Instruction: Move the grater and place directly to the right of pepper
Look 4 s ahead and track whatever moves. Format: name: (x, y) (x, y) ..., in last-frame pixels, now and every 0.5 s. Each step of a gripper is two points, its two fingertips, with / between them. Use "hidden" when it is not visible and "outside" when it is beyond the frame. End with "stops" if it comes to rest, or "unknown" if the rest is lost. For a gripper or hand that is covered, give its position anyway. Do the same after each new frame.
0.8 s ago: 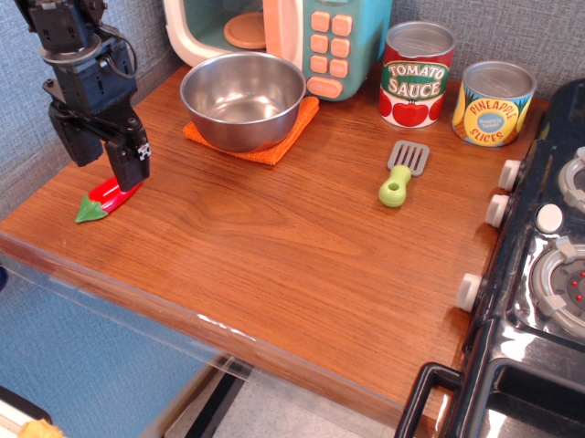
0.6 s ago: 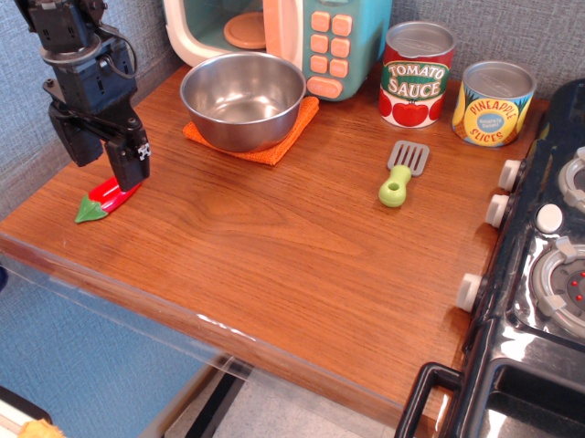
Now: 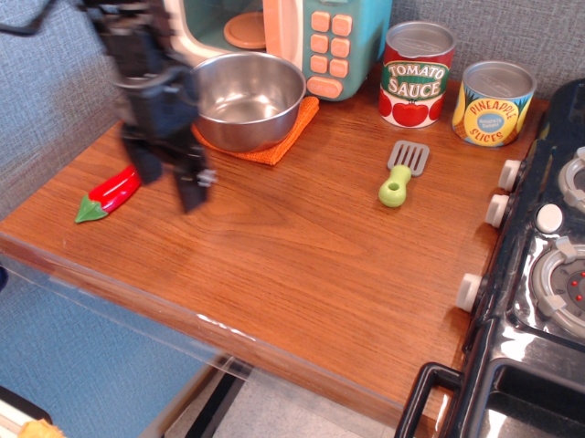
grey spatula with green handle: (403, 172) (403, 172) (403, 172) (400, 171) (396, 172) (350, 182) (277, 197) (205, 212) (161, 219)
black robot gripper: (151, 179)/(193, 208) (272, 171)/(324, 191) (349, 177)/(407, 191) (362, 193)/(406, 205) (367, 199)/(398, 211) (317, 209)/(347, 222) (239, 222)/(267, 236) (160, 236)/(188, 251) (113, 241)/(144, 258)

